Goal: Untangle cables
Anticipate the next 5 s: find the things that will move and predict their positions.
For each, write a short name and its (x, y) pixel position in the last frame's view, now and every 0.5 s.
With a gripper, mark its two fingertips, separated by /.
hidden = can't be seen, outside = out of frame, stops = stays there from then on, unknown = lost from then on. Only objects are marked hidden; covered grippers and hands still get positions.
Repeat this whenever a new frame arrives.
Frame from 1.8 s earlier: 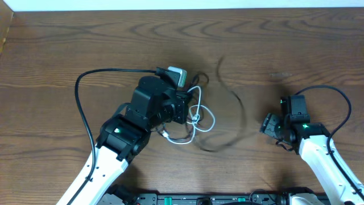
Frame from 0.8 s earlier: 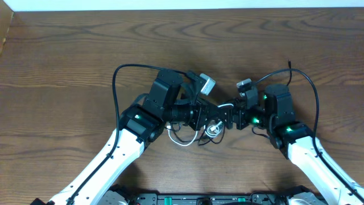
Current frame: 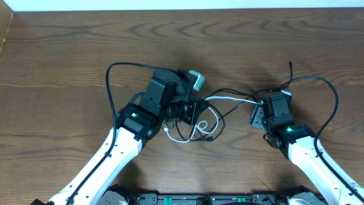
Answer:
white cable: (210, 117) (211, 106) (212, 105) (216, 129) (215, 129) (215, 129) (216, 128) (216, 128) (215, 128) (215, 126) (215, 123)
thick black cable: (242, 102) (243, 93) (242, 89) (233, 100) stops
thin black USB cable: (208, 116) (211, 102) (214, 94) (215, 108) (214, 107) stops
robot's left gripper: (208, 102)/(209, 103) (230, 65)/(231, 66) (222, 76)/(227, 79) (185, 107)/(205, 113) (169, 109)/(190, 114) (173, 112)/(193, 117) (177, 111)/(196, 116) stops
robot's right gripper: (256, 111)/(274, 117) (253, 114)/(274, 121) (253, 115)/(274, 122) (250, 116)/(272, 124) (237, 126)/(257, 130) (229, 135)/(237, 138) (236, 133)/(242, 135) (239, 131)/(244, 133) (241, 131)/(241, 131) (238, 125)/(238, 125) (226, 114)/(226, 114)

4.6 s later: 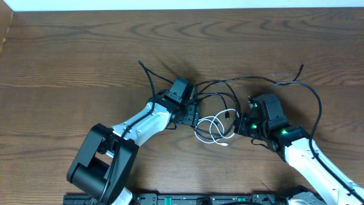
white cable: (214, 126) (215, 122) (231, 111) (239, 108) (249, 112) (260, 118) (254, 120) (248, 122) (243, 123) (234, 121) (215, 115)
thick black cable: (232, 100) (231, 98) (233, 96) (228, 101) (223, 104) (218, 106) stops
thin black USB cable: (213, 107) (211, 106) (212, 104) (203, 109) (196, 113) (191, 117) stops
robot's left gripper: (178, 113)/(197, 117) (178, 113)/(197, 117) (178, 113)/(197, 117) (169, 117)/(183, 119) (151, 118)/(165, 116) stops
robot's right gripper: (234, 121)/(234, 121) (231, 107)/(231, 107) (267, 89)/(267, 89) (281, 86)/(281, 86) (336, 107)/(336, 107) (341, 112)/(341, 112) (307, 92)/(315, 104) (256, 118)/(269, 125) (250, 124)/(264, 132) (247, 128)/(255, 132) (254, 105)/(254, 105)

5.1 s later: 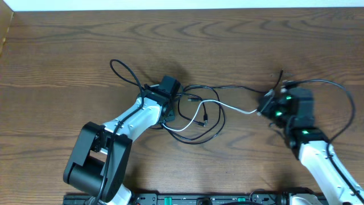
white cable: (212, 113) (253, 106) (305, 94) (320, 82) (323, 82) (319, 87) (315, 92) (323, 88) (334, 81) (346, 69) (330, 77)
robot's right gripper: (262, 97)/(262, 97) (332, 102)/(332, 102) outside outside outside (358, 51)/outside (306, 70)/(323, 82) (292, 84)/(299, 88) (303, 77)/(303, 77) (353, 45)/(357, 48) (348, 51)/outside

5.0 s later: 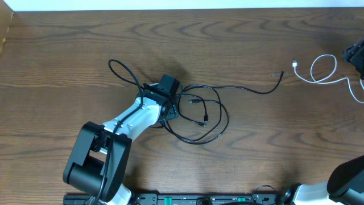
thick black cable: (218, 106) (218, 106) (218, 106) (218, 106) (218, 106) (218, 106) (224, 106) (233, 106) (235, 106) (240, 92) (253, 61)
thin black USB cable: (193, 117) (193, 117) (193, 117) (193, 117) (193, 117) (193, 117) (200, 117) (212, 117) (212, 117) (218, 105) (231, 79)
robot's left gripper: (147, 117)/(168, 112) (147, 117)/(168, 112) (147, 117)/(168, 112) (147, 117)/(168, 112) (147, 117)/(168, 112) (147, 117)/(168, 112) (165, 109)/(186, 109) (188, 115)/(207, 121) (188, 115)/(207, 121) (181, 113)/(201, 119) (180, 112)/(200, 118)
robot's right gripper: (348, 51)/outside (331, 62)/(340, 68) (358, 71)/outside outside (330, 89)/(339, 96) (338, 79)/(350, 89) (316, 67)/(331, 77) (254, 92)/(275, 97) (234, 122)/(239, 122) (247, 105)/(247, 105) (271, 42)/(271, 42)

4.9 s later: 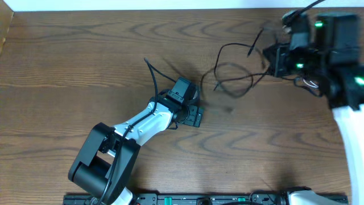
thick black cable: (250, 63) (264, 56) (250, 91) (245, 95) (241, 96) (239, 96) (253, 89) (289, 74) (324, 58) (334, 59) (334, 64)
thin black USB cable: (229, 81) (241, 74) (237, 80) (235, 80) (233, 80) (231, 80) (219, 82) (202, 89) (185, 96) (192, 98) (193, 98)
robot's left gripper: (180, 112)/(200, 118) (180, 112)/(200, 118) (201, 111)/(219, 121) (212, 99)/(229, 111) (202, 75)/(223, 81) (207, 76)/(212, 77) (176, 88)/(177, 88) (151, 102)/(152, 102) (158, 106)/(159, 106) (170, 109)/(171, 109) (172, 110)/(173, 110)
robot's right gripper: (265, 51)/(265, 51) (278, 37)/(278, 37) (266, 69)/(266, 69) (249, 77)/(249, 77) (247, 79)/(247, 79) (240, 83)/(240, 83) (266, 78)/(266, 78) (330, 62)/(330, 62) outside outside (353, 45)/outside

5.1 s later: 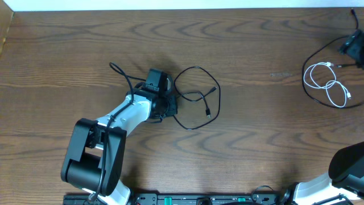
thin black USB cable: (193, 98) (225, 105) (225, 108) (224, 108) (224, 108) (224, 108) (225, 108) (233, 111) (233, 95) (259, 82) (286, 89)
robot's left gripper: (172, 110)/(173, 110) (213, 117)/(218, 120) (188, 115)/(201, 120) (161, 110)/(178, 110) (152, 110)/(170, 108) stops
robot's right gripper: (343, 47)/outside (306, 61)/(330, 73) (269, 83)/(293, 89) (228, 104)/(248, 102) (204, 117)/(222, 109) (200, 120)/(218, 110) (210, 126)/(220, 120) (217, 125)/(217, 125) (226, 87)/(226, 87) (337, 26)/(337, 26) outside

